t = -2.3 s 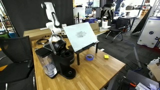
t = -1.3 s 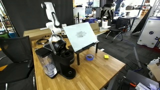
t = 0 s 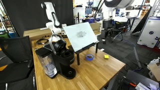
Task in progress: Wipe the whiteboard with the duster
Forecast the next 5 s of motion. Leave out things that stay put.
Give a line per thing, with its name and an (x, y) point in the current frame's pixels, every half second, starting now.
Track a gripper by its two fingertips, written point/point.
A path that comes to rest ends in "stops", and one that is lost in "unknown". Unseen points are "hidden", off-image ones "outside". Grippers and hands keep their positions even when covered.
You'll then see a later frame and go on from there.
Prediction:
gripper: (109, 41)/(104, 44) (113, 44)/(109, 47) (113, 46)/(110, 49) (111, 45)/(108, 48) (111, 45)/(107, 48) (111, 49)/(108, 53) (110, 51)/(109, 55) (108, 51)/(109, 55) (106, 52)/(107, 56) stops

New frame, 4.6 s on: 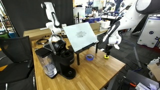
yellow duster: (106, 57) (106, 57) (106, 57) (106, 57) (106, 57) (106, 57) (106, 57) (105, 52) (103, 47) (101, 43) (100, 41)
gripper: (106, 53)/(107, 57) (106, 53)/(107, 57) (106, 54)/(107, 58) (106, 54)/(107, 58) (106, 54)/(107, 58) (106, 55)/(107, 59) (106, 56)/(107, 59) (106, 56)/(107, 58) (103, 48)/(103, 50) (101, 42)/(101, 44) (102, 40)/(101, 42)

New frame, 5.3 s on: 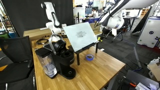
yellow duster: (100, 40) (97, 39) (94, 37) (91, 35) (89, 33) (87, 33) (88, 34) (87, 35) (86, 35) (87, 33) (87, 33)
gripper: (100, 39)/(100, 41) (98, 38)/(97, 40) (95, 36)/(93, 38) (92, 34)/(91, 36) (90, 32)/(88, 34) (89, 32)/(87, 34) (89, 33)/(87, 35) (89, 35)/(87, 37) (87, 35)/(85, 37) (88, 32)/(86, 34) (89, 33)/(87, 35)

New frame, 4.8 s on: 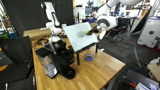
yellow duster: (88, 33) (87, 33) (85, 33) (84, 34) (82, 35) (80, 36) (80, 36) (80, 35) (81, 34) (82, 33) (84, 33)
gripper: (89, 33)/(87, 35) (87, 33)/(86, 35) (87, 33)/(85, 35) (85, 33)/(84, 36) (83, 35)/(81, 37) (81, 36)/(79, 39) (81, 36)/(79, 38) (81, 35)/(80, 38) (82, 33)/(80, 36) (83, 33)/(81, 35) (85, 33)/(83, 35)

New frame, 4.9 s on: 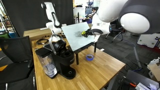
yellow duster: (84, 33) (84, 33) (82, 33) (81, 33) (79, 34) (81, 35) (83, 33) (83, 33) (83, 33) (80, 34) (78, 35)
gripper: (85, 33)/(83, 35) (85, 32)/(83, 35) (83, 32)/(82, 35) (81, 33)/(79, 35) (80, 33)/(78, 36) (82, 34)/(80, 37) (85, 33)/(83, 35) (85, 32)/(83, 35) (84, 32)/(82, 35) (81, 33)/(79, 36) (79, 34)/(78, 37)

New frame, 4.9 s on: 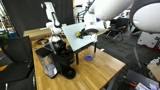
yellow duster: (78, 34) (78, 35) (81, 34) (83, 32) (82, 32) (80, 33) (81, 33) (85, 34) (90, 35) (92, 36) (96, 37)
gripper: (79, 34)/(78, 37) (79, 34)/(78, 37) (82, 33)/(81, 37) (84, 31)/(83, 34) (82, 31)/(81, 35) (80, 32)/(79, 35) (80, 33)/(79, 36) (86, 33)/(86, 36) (90, 34)/(90, 37) (92, 34)/(92, 37) (94, 35)/(95, 37)

